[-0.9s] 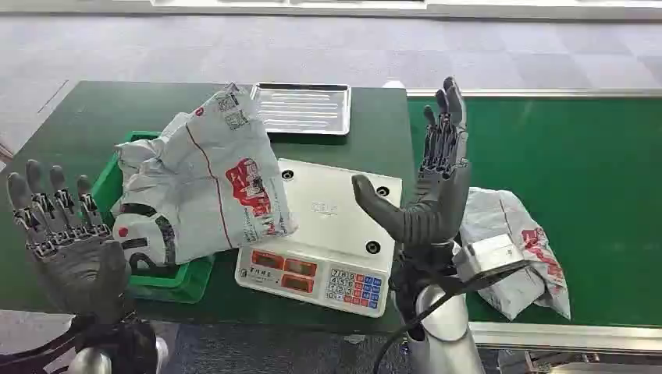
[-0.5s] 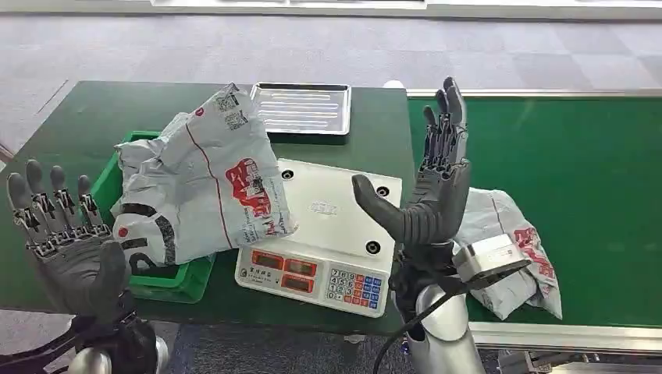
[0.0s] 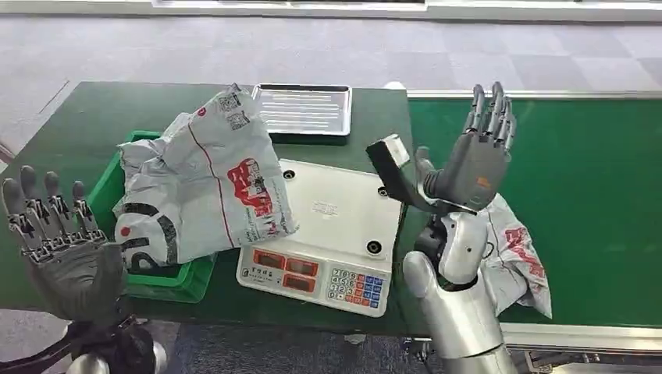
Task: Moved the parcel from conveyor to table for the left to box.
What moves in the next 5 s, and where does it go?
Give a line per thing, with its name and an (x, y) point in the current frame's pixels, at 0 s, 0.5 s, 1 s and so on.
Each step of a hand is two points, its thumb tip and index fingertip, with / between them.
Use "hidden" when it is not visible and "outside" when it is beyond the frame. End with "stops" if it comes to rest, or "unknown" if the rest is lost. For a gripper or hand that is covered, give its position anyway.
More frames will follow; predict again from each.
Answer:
small grey parcel with red print: (490, 251) (484, 251) (476, 251) (471, 251) (467, 252) (462, 255) (458, 258) (476, 197) (493, 137) (476, 100) (339, 161)
left robot hand: (111, 249)/(79, 185) (87, 254)/(56, 191) (84, 258)/(51, 195) (93, 257)/(60, 190) (100, 253)/(68, 183) (98, 241)/(67, 175) (95, 229)/(65, 166) (91, 234)/(57, 172) (88, 238)/(50, 177) (91, 237)/(52, 175) (118, 217)/(92, 152)
right robot hand: (422, 151)/(478, 88) (540, 154)/(578, 108) (545, 183)/(577, 158) (510, 210)/(541, 188) (479, 234)/(509, 214) (466, 247)/(491, 226) (452, 260)/(474, 239) (483, 182)/(508, 156) (513, 104)/(542, 74) (499, 56)/(526, 23) (326, 126)/(331, 97)

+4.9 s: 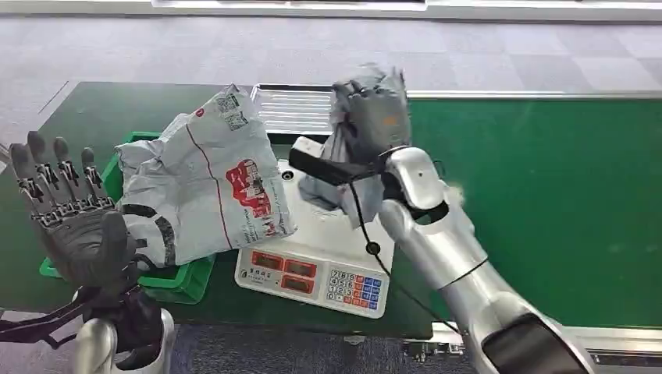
small grey parcel with red print: (355, 151) (278, 201) (296, 205) (296, 205) (299, 205) (305, 201) (307, 198) (269, 151) (88, 109) (14, 137) (147, 160)
large grey parcel with red and black print: (206, 186) (174, 201) stops
left robot hand: (114, 217)/(88, 152) (133, 215)/(110, 153) (121, 228)/(93, 168) (117, 227)/(82, 174) (283, 206)/(260, 134) (282, 206)/(298, 165) (280, 205)/(317, 183) (244, 156)/(252, 134) (102, 91)/(59, 85) (44, 130)/(8, 99) (186, 163)/(166, 132)
right robot hand: (343, 114)/(350, 84) (254, 178)/(259, 150) (266, 108)/(289, 21) (475, 15)/(624, 2) (551, 77)/(660, 108) (537, 47)/(660, 89) (525, 31)/(660, 71) (518, 41)/(660, 64) (515, 52)/(660, 69) stops

